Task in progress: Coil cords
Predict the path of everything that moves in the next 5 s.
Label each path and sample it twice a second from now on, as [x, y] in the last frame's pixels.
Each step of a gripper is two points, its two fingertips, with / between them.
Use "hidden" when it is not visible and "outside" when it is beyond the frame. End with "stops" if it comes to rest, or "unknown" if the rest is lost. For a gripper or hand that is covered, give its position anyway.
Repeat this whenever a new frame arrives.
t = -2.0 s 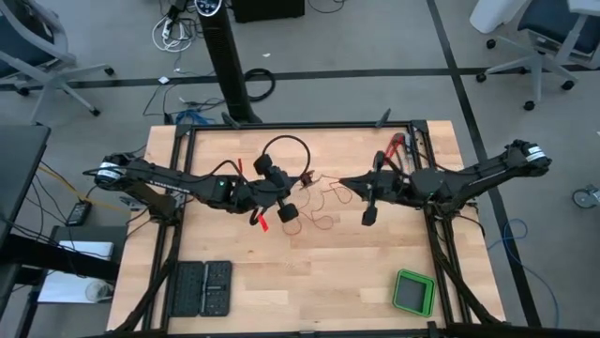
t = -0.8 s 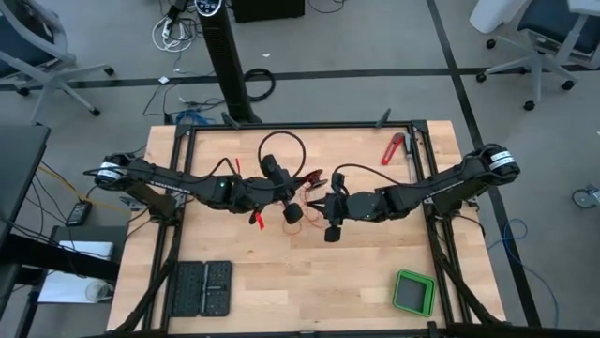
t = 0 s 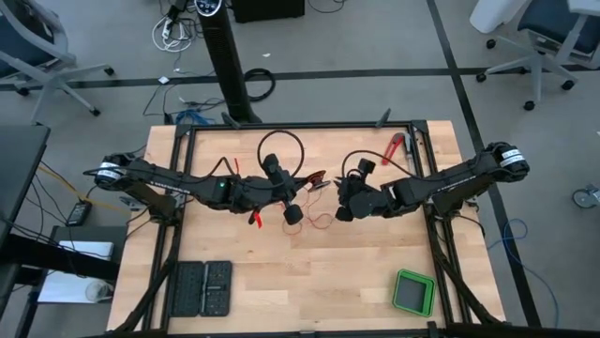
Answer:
thin red cord: [307, 211] [306, 213] [305, 214] [301, 220] [299, 220] [295, 219] [297, 218] [299, 218] [300, 218] stops
robot's right gripper: [335, 181]/[336, 178] [332, 200]/[333, 194] [326, 214]/[326, 208] [323, 219]/[322, 214] [316, 225]/[315, 219] [309, 230]/[308, 224] [307, 227]/[306, 220] [306, 221]/[305, 215] [305, 215]/[305, 211] [305, 212]/[305, 212] [317, 197]/[317, 197]

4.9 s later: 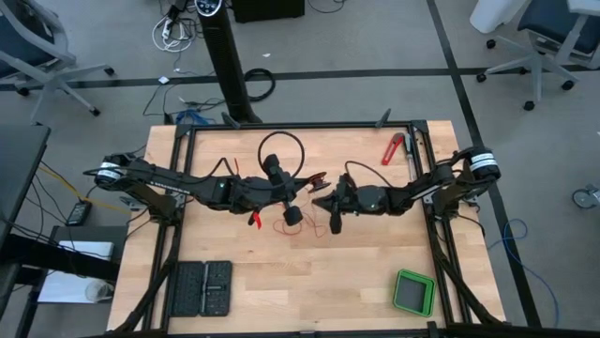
red wire spool: [318, 182] [310, 180] [308, 178] [313, 176] [316, 176] [317, 177] [322, 182] [327, 186] [331, 189] stops
robot's left gripper: [309, 181]/[309, 181] [301, 183]/[301, 184] [298, 175]/[298, 175] [303, 177]/[303, 177] [307, 178]/[307, 178] [308, 178]/[308, 178] [312, 179]/[312, 180] [320, 187]/[321, 187] stops
robot's right gripper: [313, 202]/[313, 202] [331, 186]/[331, 186] [323, 191]/[323, 191] [301, 189]/[301, 189] [312, 190]/[313, 189] [320, 203]/[321, 199] [314, 211]/[314, 207] [301, 214]/[302, 208] [302, 214]/[303, 208] [303, 220]/[304, 208] [303, 219]/[304, 206]

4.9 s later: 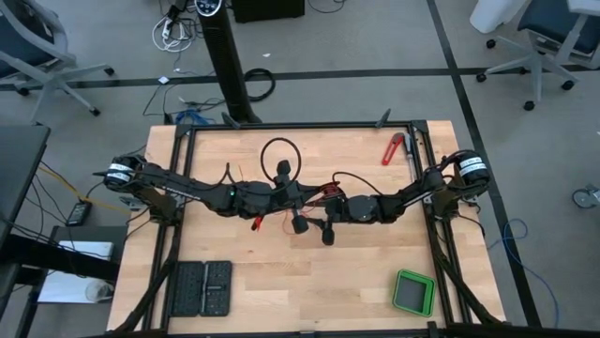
red wire spool: [331, 190] [331, 189] [331, 189] [332, 189] [331, 190] [317, 189] [311, 184] [315, 177] stops
robot's left gripper: [322, 189]/[322, 189] [322, 188]/[322, 188] [322, 189]/[322, 189] [322, 189]/[323, 189] [322, 189]/[322, 190] [308, 187]/[308, 187] [294, 176]/[294, 176] [306, 176]/[306, 176] stops
robot's right gripper: [303, 219]/[305, 206] [302, 219]/[303, 206] [302, 217]/[303, 204] [302, 213]/[303, 206] [303, 213]/[303, 213] [317, 192]/[317, 192] [326, 185]/[326, 185] [305, 191]/[305, 191] [307, 198]/[308, 191] [313, 206]/[315, 196] [312, 206]/[313, 196]

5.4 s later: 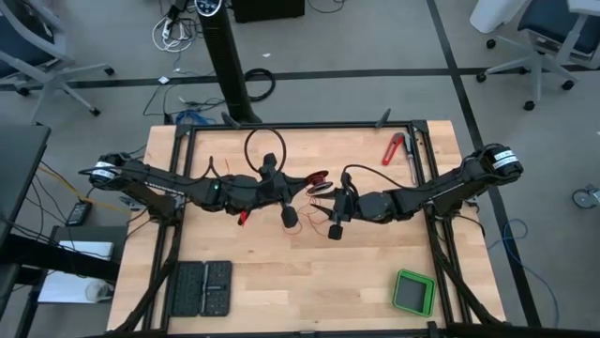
robot's left gripper: [310, 181]/[311, 181] [314, 186]/[314, 186] [303, 187]/[303, 187] [298, 179]/[298, 179] [307, 180]/[307, 180] stops
robot's right gripper: [311, 204]/[313, 196] [311, 193]/[311, 193] [327, 184]/[327, 184] [324, 185]/[324, 184] [311, 191]/[311, 190] [306, 200]/[307, 197] [314, 199]/[316, 193] [319, 205]/[320, 198] [319, 208]/[320, 202] [318, 212]/[319, 206] [317, 212]/[317, 206]

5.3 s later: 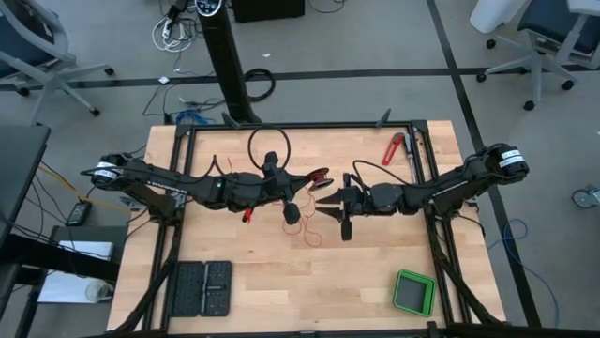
thin red cord: [301, 219] [301, 217] [302, 216] [302, 218] [302, 219] [302, 219] [303, 214] [307, 207] [309, 205] [301, 209] [298, 213]
robot's left gripper: [311, 178]/[311, 178] [312, 177]/[312, 177] [312, 176]/[312, 176] [312, 178]/[312, 178] [312, 179]/[312, 179] [312, 179]/[312, 179] [312, 179]/[312, 180] [302, 183]/[302, 184] [299, 182]/[300, 182] [303, 180]/[303, 180] [310, 182]/[310, 182]
robot's right gripper: [316, 209]/[316, 203] [315, 203]/[315, 197] [315, 207]/[315, 202] [306, 213]/[307, 208] [307, 215]/[307, 213] [308, 214]/[309, 213] [311, 208]/[311, 207] [334, 186]/[334, 186] [333, 183]/[333, 183] [311, 194]/[311, 194] [302, 194]/[302, 194]

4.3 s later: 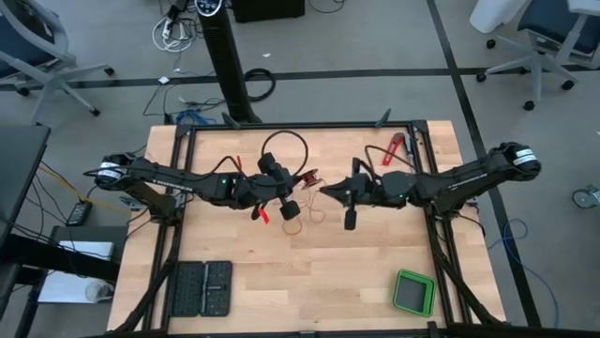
robot's left gripper: [301, 179]/[301, 179] [308, 182]/[308, 182] [312, 182]/[312, 182] [311, 179]/[311, 179] [313, 179]/[313, 179] [314, 178]/[314, 178] [314, 177]/[314, 177] [314, 177]/[314, 177] [315, 183]/[315, 183] [304, 183]/[304, 183] [304, 180]/[304, 180]
robot's right gripper: [320, 189]/[320, 189] [302, 196]/[302, 196] [305, 196]/[306, 195] [310, 207]/[311, 201] [313, 210]/[314, 205] [313, 215]/[313, 210] [312, 211]/[312, 206] [310, 207]/[310, 206] [316, 194]/[316, 194] [337, 182]/[337, 182] [331, 184]/[331, 184]

